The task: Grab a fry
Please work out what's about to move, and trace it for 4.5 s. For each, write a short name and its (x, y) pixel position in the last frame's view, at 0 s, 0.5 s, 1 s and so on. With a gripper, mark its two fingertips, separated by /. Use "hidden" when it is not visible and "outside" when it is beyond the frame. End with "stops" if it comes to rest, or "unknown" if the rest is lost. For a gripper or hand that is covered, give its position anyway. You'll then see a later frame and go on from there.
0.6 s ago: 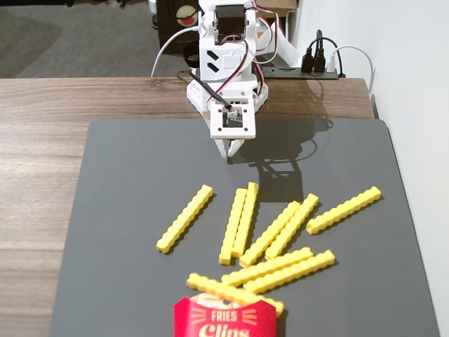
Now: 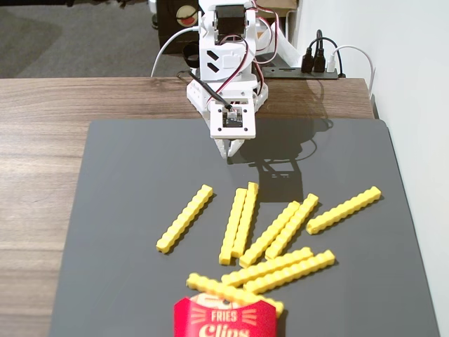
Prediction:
yellow crinkle fry: (246, 220) (246, 220) (246, 220) (246, 220) (246, 220) (246, 220) (246, 218) (246, 210) (238, 179) (227, 148)
yellow crinkle fry: (269, 234) (269, 234) (269, 234) (269, 234) (269, 234) (269, 234) (274, 230) (280, 226) stops
gripper: (227, 157)/(227, 157) (227, 156)/(227, 156) (240, 155)/(240, 155) (248, 165)/(262, 166) (247, 186)/(265, 187) (248, 195)/(266, 196) (250, 195)/(258, 196) (248, 184)/(253, 184) (237, 146)/(242, 146) (223, 120)/(228, 120)

